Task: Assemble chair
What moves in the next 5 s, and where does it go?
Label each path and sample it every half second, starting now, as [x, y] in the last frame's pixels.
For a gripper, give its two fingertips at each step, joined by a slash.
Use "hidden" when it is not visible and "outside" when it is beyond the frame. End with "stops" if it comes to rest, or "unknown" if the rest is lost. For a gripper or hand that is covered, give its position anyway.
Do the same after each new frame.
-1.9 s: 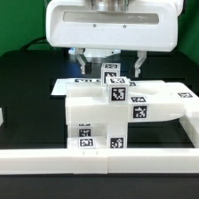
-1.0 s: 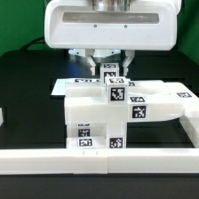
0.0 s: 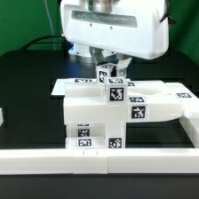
white cube nut with tags: [108, 73] [110, 73] [112, 74] [113, 74] stops
gripper: [104, 73]/[116, 77] [108, 73]/[116, 77] [113, 73]/[116, 78] [116, 71]/[117, 80] [111, 68]/[125, 80] [104, 69]/[131, 79] [99, 71]/[135, 76] [95, 74]/[134, 74] [105, 74]/[123, 74] [107, 73]/[123, 75] [109, 73]/[122, 76]

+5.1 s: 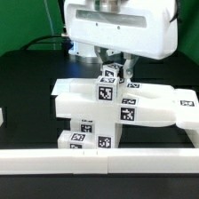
white cube nut with tags: [114, 74] [115, 74] [118, 74] stops
gripper: [109, 73]/[122, 76] [113, 72]/[122, 77] [118, 73]/[119, 77] [121, 73]/[120, 78] [118, 71]/[124, 82] [108, 72]/[131, 80] [101, 73]/[136, 78] [98, 75]/[136, 77] [108, 75]/[125, 76] [109, 75]/[125, 77] [112, 74]/[124, 78]

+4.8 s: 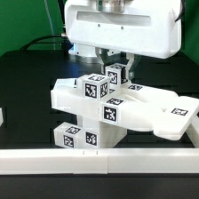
white cube nut with tags: [117, 75] [119, 75] [121, 75] [124, 75] [125, 75] [125, 75] [125, 75] [125, 75] [125, 75] [123, 75] [123, 75]
gripper: [111, 74]/[124, 77] [114, 74]/[123, 78] [118, 73]/[123, 78] [123, 73]/[124, 78] [126, 73]/[125, 79] [119, 69]/[131, 81] [113, 71]/[137, 80] [105, 73]/[141, 78] [103, 76]/[142, 77] [113, 76]/[130, 77] [114, 75]/[130, 77]

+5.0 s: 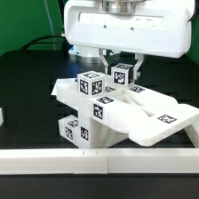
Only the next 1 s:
gripper: [114, 75]/[130, 77] [116, 74]/[129, 78] [121, 74]/[130, 79]

